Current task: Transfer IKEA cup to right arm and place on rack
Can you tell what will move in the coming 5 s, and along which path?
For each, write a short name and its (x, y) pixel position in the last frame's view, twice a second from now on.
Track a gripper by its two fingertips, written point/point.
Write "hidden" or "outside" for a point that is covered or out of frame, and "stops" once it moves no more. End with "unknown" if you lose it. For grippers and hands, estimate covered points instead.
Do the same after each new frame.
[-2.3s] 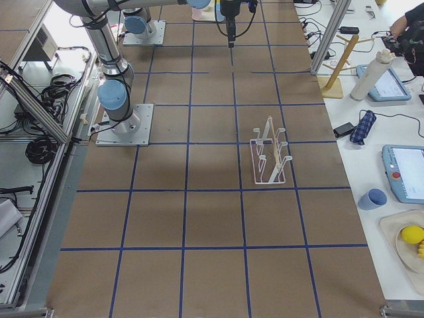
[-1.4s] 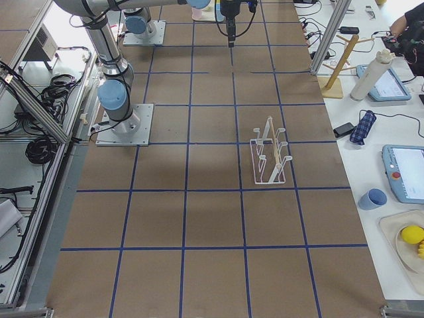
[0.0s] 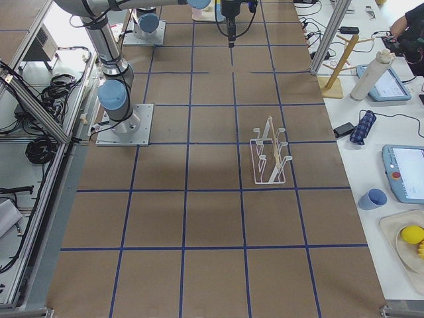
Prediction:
robot's left gripper: outside/(227, 4) (231, 6)/(224, 11) (227, 10)/(221, 14) (225, 13)/(224, 14) (226, 8)/(226, 8) outside (230, 3)/(230, 3) (227, 9)/(227, 8) (226, 8)/(226, 8) (226, 11)/(226, 10) (222, 15)/(222, 14)
robot's right gripper: (230, 34)/(231, 47) (230, 34)/(231, 47) (230, 34)/(231, 47) (230, 34)/(231, 47) (230, 35)/(231, 47) (231, 36)/(232, 50) (231, 37)/(229, 54) (227, 30)/(222, 51) (226, 22)/(218, 43) (225, 14)/(212, 34) (229, 9)/(215, 28)

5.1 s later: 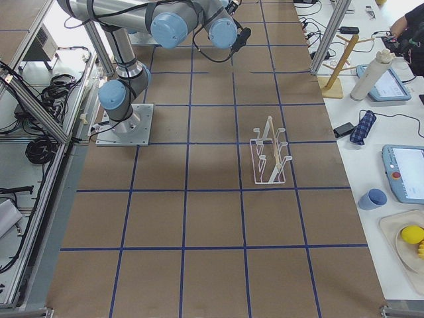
robot's left gripper: (222, 15)/(222, 14) (219, 17)/(219, 17) (215, 19)/(215, 18) (215, 17)/(215, 17) (215, 17)/(215, 16) (215, 17)/(215, 16) (215, 17)/(215, 16) (215, 18)/(215, 17) (217, 22)/(218, 5) (225, 22)/(228, 3) (228, 28)/(231, 15)
robot's right gripper: (229, 8)/(216, 28) (229, 6)/(215, 26) (226, 4)/(213, 24) (222, 4)/(209, 23) (221, 2)/(207, 21) (220, 0)/(207, 19) (220, 1)/(208, 17) (220, 2)/(210, 16) (222, 1)/(212, 15) (223, 7)/(215, 22) (222, 31)/(216, 46)

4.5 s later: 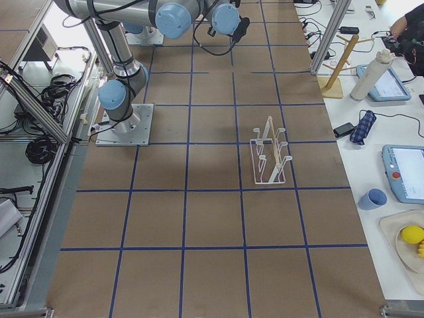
light blue cup: hidden (214, 44) (225, 72) (237, 98) (248, 113) (256, 125) (258, 130) (258, 134) (255, 136) stops
robot's left gripper: (225, 22)/(228, 3) (229, 28)/(231, 16) (235, 23)/(236, 24) outside/(232, 4) outside stops
robot's right gripper: (223, 8)/(214, 23) (222, 32)/(216, 47) (230, 68)/(227, 81) (245, 94)/(243, 105) (256, 109)/(255, 121) (260, 115)/(258, 126) (262, 120)/(261, 132) (264, 122)/(263, 134) (262, 106)/(262, 121) (251, 75)/(252, 90) (231, 50)/(232, 64)

